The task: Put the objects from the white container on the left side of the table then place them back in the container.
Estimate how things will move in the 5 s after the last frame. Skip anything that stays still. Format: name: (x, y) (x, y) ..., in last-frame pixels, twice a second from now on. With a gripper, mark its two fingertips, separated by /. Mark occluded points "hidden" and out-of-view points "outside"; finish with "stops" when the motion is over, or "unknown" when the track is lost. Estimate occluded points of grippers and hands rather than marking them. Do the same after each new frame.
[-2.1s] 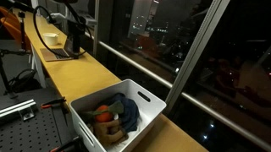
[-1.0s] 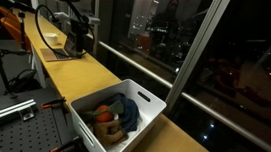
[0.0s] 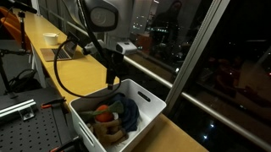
orange plush vegetable with green leaves: (103, 113) (102, 114) (102, 114) (100, 109) (101, 83) (103, 45) (101, 25) (97, 28) (95, 49) (89, 69) (84, 87)
dark blue cloth: (121, 112) (121, 112) (121, 113) (118, 111) (114, 102) (108, 77) (105, 56) (95, 57) (98, 72) (97, 77) (96, 77)
brown plush animal: (106, 132) (106, 132) (106, 131) (103, 129) (101, 126) stops
white towel: (120, 126) (120, 126) (120, 126) (117, 123) (115, 121) stops
gripper: (110, 89)/(113, 79) (105, 113)/(109, 102) (95, 122)/(100, 113) (95, 113)/(97, 110) (100, 91)/(102, 89) (104, 51)/(106, 50) (101, 32)/(102, 32) (98, 32)/(98, 32) (94, 55)/(95, 54) (89, 68)/(92, 67) (91, 64)/(97, 61)

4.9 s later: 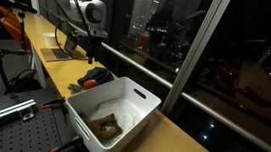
orange plush vegetable with green leaves: (84, 86) (80, 91) stops
brown plush animal: (101, 126) (101, 126) (101, 126) (101, 126) (102, 126) (104, 122) (106, 110) (106, 80) (105, 41) (99, 34) (91, 53)
white towel: (115, 120) (115, 120) (115, 120) (115, 120) (115, 120) (116, 118) (117, 116) stops
gripper: (91, 64)/(96, 62) (92, 68)/(101, 65) (98, 90)/(108, 85) (92, 119)/(105, 111) (88, 134)/(100, 126) (93, 129)/(97, 126) (98, 114)/(98, 114) (103, 86)/(103, 86) (105, 43)/(105, 43) (100, 40)/(100, 40) (91, 60)/(91, 60)

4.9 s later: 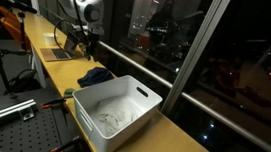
brown plush animal: (91, 50) (92, 63) (89, 76) stops
white towel: (116, 115) (116, 115) (116, 115) (116, 115) (116, 115) (116, 115) (116, 115) (116, 116) (116, 100) (116, 80) (115, 62)
gripper: (92, 57)/(92, 57) (90, 61)/(92, 60) (88, 58)/(94, 56) (89, 64)/(98, 61) (101, 75)/(111, 70) (109, 92)/(119, 85) (110, 112)/(120, 104) (108, 126)/(117, 118) (113, 120)/(116, 117) (118, 93)/(118, 93) (113, 57)/(113, 57)

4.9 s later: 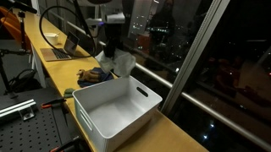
white towel: (117, 62) (105, 60) (93, 58) (91, 71) (90, 76) (90, 76) (90, 76) (91, 76) (92, 76) (92, 76) (94, 75)
gripper: (115, 62)/(115, 62) (102, 39)/(102, 39) (92, 57)/(92, 57) (90, 60)/(92, 59) (90, 56)/(95, 53) (90, 57)/(95, 54) (90, 66)/(95, 63) (91, 78)/(96, 74) (93, 81)/(97, 78) (94, 81)/(96, 79) (96, 78)/(98, 77)

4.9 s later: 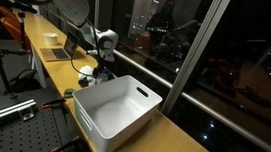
brown plush animal: (92, 76) (97, 67) (100, 64) (99, 71) (101, 82) (105, 101) (105, 120) hidden hidden hidden hidden
white towel: (93, 76) (100, 68) (103, 63) (102, 68) (104, 79) (108, 97) (108, 114) stops
gripper: (95, 79)/(97, 78) (101, 68)/(104, 67) (104, 59)/(108, 58) (101, 66)/(107, 65) (101, 77)/(108, 75) (111, 84)/(118, 83) (107, 83)/(121, 80) (94, 60)/(106, 56) (87, 65)/(97, 62) (85, 80)/(94, 77) (82, 89)/(92, 87)

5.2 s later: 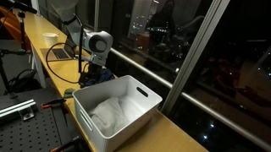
orange plush vegetable with green leaves: (79, 91) (79, 91) (79, 91) (83, 87) (95, 78) (104, 65) (109, 80) (106, 93) (106, 97) stops
gripper: (82, 89)/(92, 87) (83, 89)/(93, 87) (82, 92)/(92, 90) (84, 94)/(89, 93) (94, 77)/(96, 76) (105, 60)/(107, 60) (110, 73)/(114, 73) (105, 72)/(117, 71) (100, 45)/(111, 43) (104, 52)/(111, 49) (102, 66)/(107, 63)

